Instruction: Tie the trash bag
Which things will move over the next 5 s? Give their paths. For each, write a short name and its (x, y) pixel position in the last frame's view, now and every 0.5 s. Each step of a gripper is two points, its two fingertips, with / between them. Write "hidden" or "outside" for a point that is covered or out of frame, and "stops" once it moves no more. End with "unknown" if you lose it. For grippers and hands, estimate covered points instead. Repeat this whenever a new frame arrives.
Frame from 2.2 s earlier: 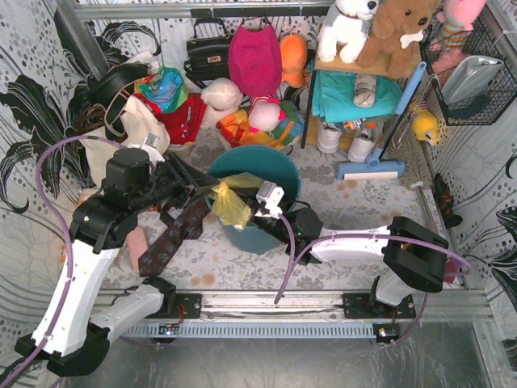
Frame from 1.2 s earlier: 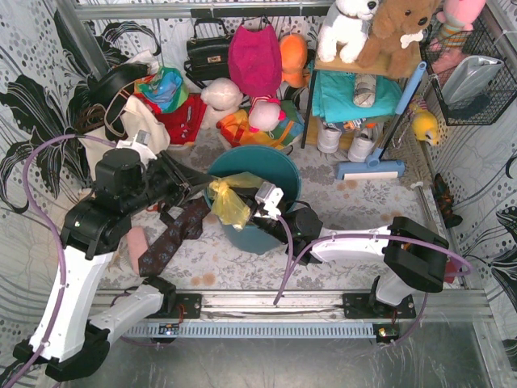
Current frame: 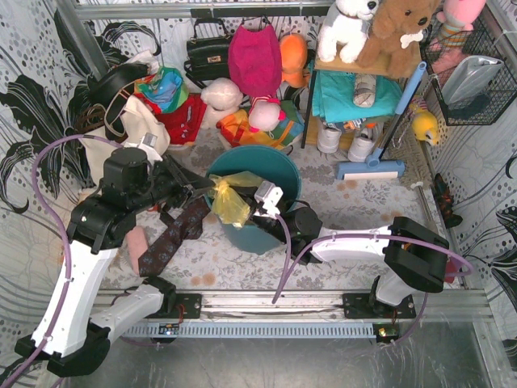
robot's left gripper: (211, 185)/(214, 182) (211, 182)/(211, 182) (209, 179)/(209, 179) (211, 178)/(212, 176) (212, 182)/(218, 175) (217, 187)/(223, 181) (210, 179)/(216, 172) (219, 188)/(225, 182) (214, 179)/(220, 173) (218, 188)/(225, 182) (217, 190)/(225, 184)
robot's right gripper: (211, 183)/(211, 183) (210, 188)/(217, 177) (223, 198)/(233, 182) (221, 196)/(221, 196) (220, 195)/(220, 195) stops

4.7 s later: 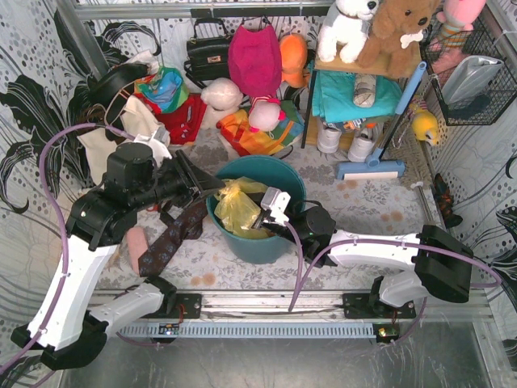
yellow trash bag: (242, 209) (243, 208) (243, 208) (243, 207) (242, 207) (241, 207) (241, 208) (239, 208) (240, 205) (235, 199) (234, 199)
teal bucket: (256, 209) (256, 209) (256, 209) (256, 209) (256, 209) (256, 209) (256, 209) (255, 209) (252, 207) (248, 204) (247, 203)
robot's left gripper: (218, 189)/(224, 184) (218, 190)/(226, 183) (222, 187)/(226, 184) (221, 182)/(227, 178) (219, 182)/(225, 180) (224, 179)/(224, 179) (218, 177)/(218, 176) (212, 180)/(218, 178) (213, 189)/(213, 189) (217, 194)/(217, 194) (212, 185)/(212, 185)
robot's right gripper: (218, 192)/(218, 192) (218, 192)/(218, 192) (219, 190)/(219, 190) (218, 186)/(218, 186) (216, 186)/(216, 186) (210, 199)/(214, 191) (215, 193)/(215, 193) (213, 189)/(213, 189) (217, 182)/(217, 182) (214, 171)/(214, 171) (211, 173)/(211, 173)

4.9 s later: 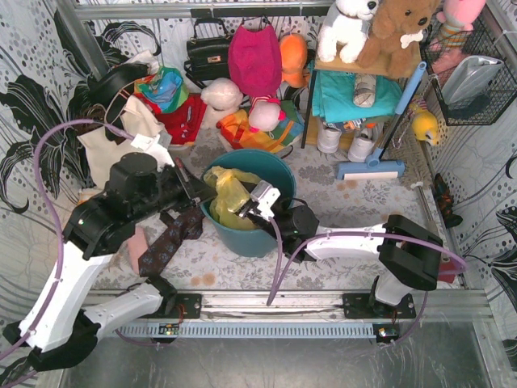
robot's left gripper: (217, 190)/(217, 190) (198, 173)/(202, 172) (211, 169)/(221, 166) (208, 175)/(217, 173) (210, 176)/(217, 174) (207, 180)/(215, 177) (206, 183)/(215, 180) (204, 194)/(216, 192) (217, 189)/(218, 189) (227, 200)/(227, 200) (203, 198)/(217, 200)

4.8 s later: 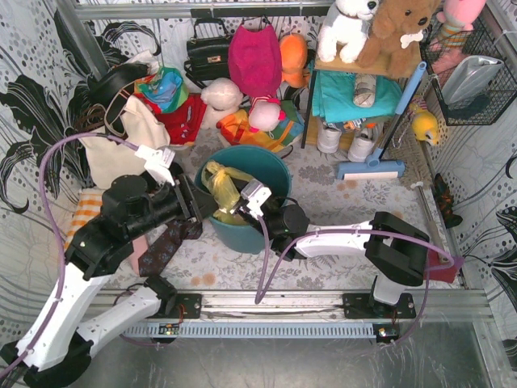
yellow trash bag: (229, 194) (229, 195) (229, 195) (229, 195) (229, 195) (228, 194) (228, 193) (228, 193) (230, 197) (236, 204) (242, 208)
teal bucket: (243, 199) (243, 199) (243, 199) (243, 199) (243, 199) (243, 199) (243, 199) (244, 199) (245, 202) (249, 208) (253, 213)
robot's left gripper: (213, 201)/(225, 202) (188, 181)/(201, 181) (198, 169)/(212, 166) (199, 162)/(210, 160) (205, 165)/(214, 164) (210, 163)/(210, 163) (210, 163)/(210, 163) (209, 164)/(209, 164) (207, 165)/(207, 165) (207, 166)/(207, 166) (208, 170)/(208, 170)
robot's right gripper: (206, 167)/(206, 167) (206, 167)/(206, 167) (206, 167)/(206, 167) (205, 168)/(205, 168) (205, 168)/(205, 168) (205, 168)/(205, 168) (201, 173)/(207, 166) (205, 179)/(213, 170) (214, 182)/(222, 172) (220, 191)/(227, 181) (233, 195)/(239, 185)

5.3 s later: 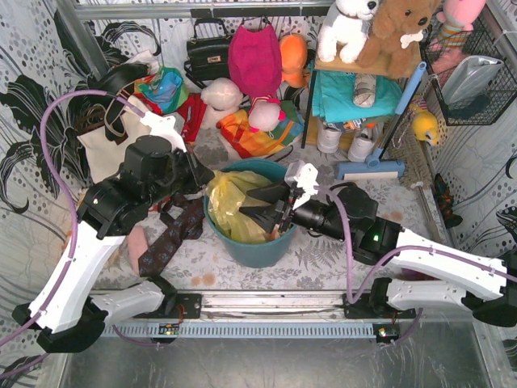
robot's left gripper: (212, 173)/(212, 173) (216, 173)/(216, 173) (217, 172)/(217, 172) (200, 165)/(200, 165) (210, 159)/(212, 159) (216, 169)/(219, 169) (211, 178)/(219, 179) (209, 179)/(220, 181) (210, 181)/(219, 183) (210, 188)/(217, 190) (210, 189)/(210, 189)
robot's right gripper: (240, 207)/(245, 194) (240, 193)/(248, 187) (235, 206)/(236, 206) (267, 204)/(267, 204) (277, 211)/(277, 211) (259, 209)/(259, 209) (254, 210)/(254, 210) stops

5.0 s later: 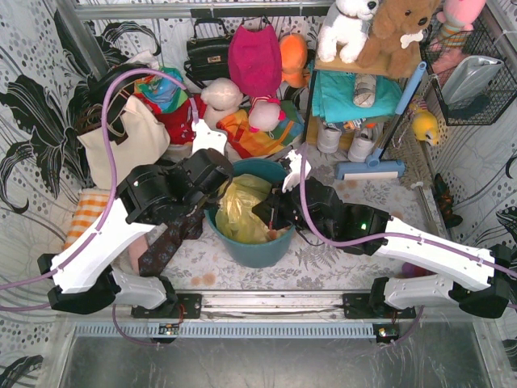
robot's left gripper: (210, 189)/(210, 189) (202, 175)/(202, 175) (202, 171)/(216, 172) (188, 182)/(206, 184) (200, 190)/(211, 192) (202, 184)/(202, 184) (194, 172)/(194, 172) (174, 175)/(174, 175) (195, 187)/(195, 187) (220, 184)/(220, 184) (236, 188)/(238, 189)
robot's right gripper: (253, 208)/(253, 208) (253, 209)/(253, 209) (255, 210)/(255, 210) (255, 210)/(255, 210) (255, 210)/(255, 210) (261, 209)/(261, 209) (284, 202)/(284, 202) (298, 199)/(298, 199) (273, 207)/(287, 199) (260, 211)/(277, 201) (264, 221)/(264, 221)

